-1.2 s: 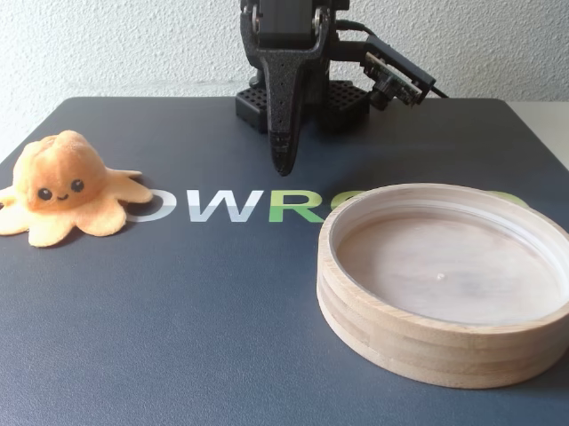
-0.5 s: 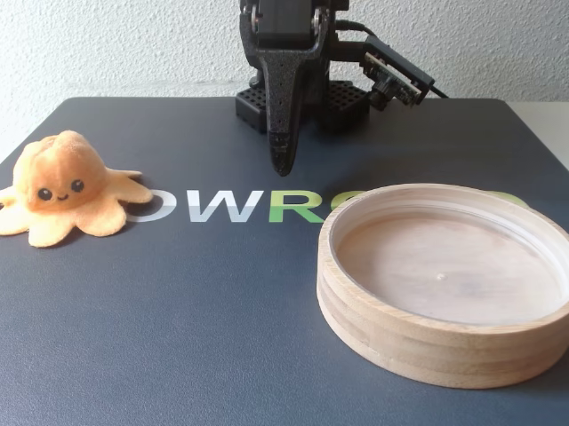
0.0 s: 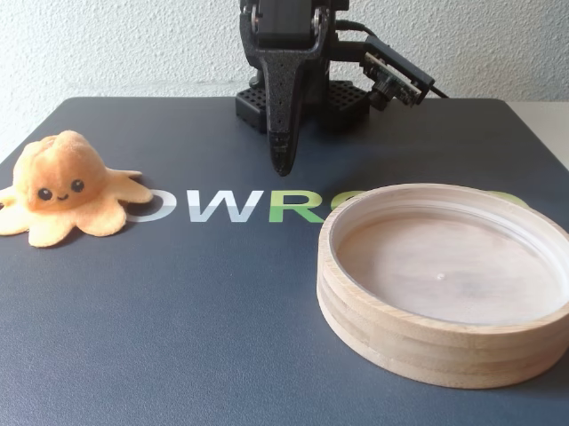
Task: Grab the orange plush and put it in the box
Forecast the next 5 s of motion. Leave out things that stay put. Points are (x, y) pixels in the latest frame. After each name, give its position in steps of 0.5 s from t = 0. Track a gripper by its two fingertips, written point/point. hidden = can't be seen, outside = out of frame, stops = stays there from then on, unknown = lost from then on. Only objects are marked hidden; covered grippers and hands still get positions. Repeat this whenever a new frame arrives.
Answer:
orange octopus plush: (69, 190) (69, 190) (69, 190) (69, 190) (69, 190) (69, 190) (112, 174) (264, 116) (395, 73) (390, 99) (384, 124)
black robot gripper: (283, 176)/(285, 171) (261, 157)/(267, 154) (239, 138)/(249, 136) (177, 128)/(218, 125) (0, 148)/(150, 142) (0, 164)/(128, 162) (65, 183)/(145, 167) (258, 122)/(274, 108) (400, 86)/(393, 80) (397, 112)/(390, 104) (393, 138)/(387, 129)

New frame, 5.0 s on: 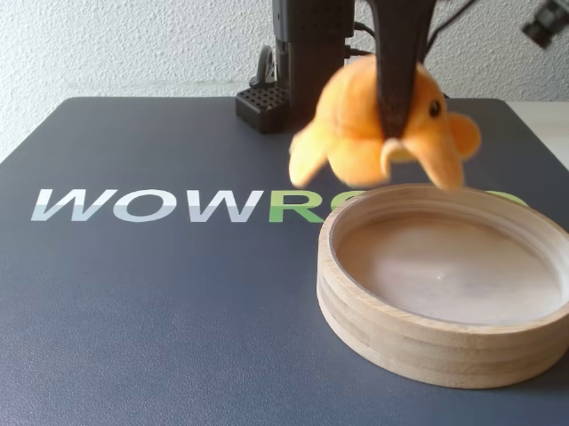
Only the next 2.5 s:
orange octopus plush: (384, 124) (392, 186) (400, 248) stops
black robot gripper: (393, 138)/(387, 129) (335, 123)/(358, 128) (276, 107)/(330, 127) (286, 107)/(323, 125) (295, 107)/(317, 124) (302, 106)/(312, 122)

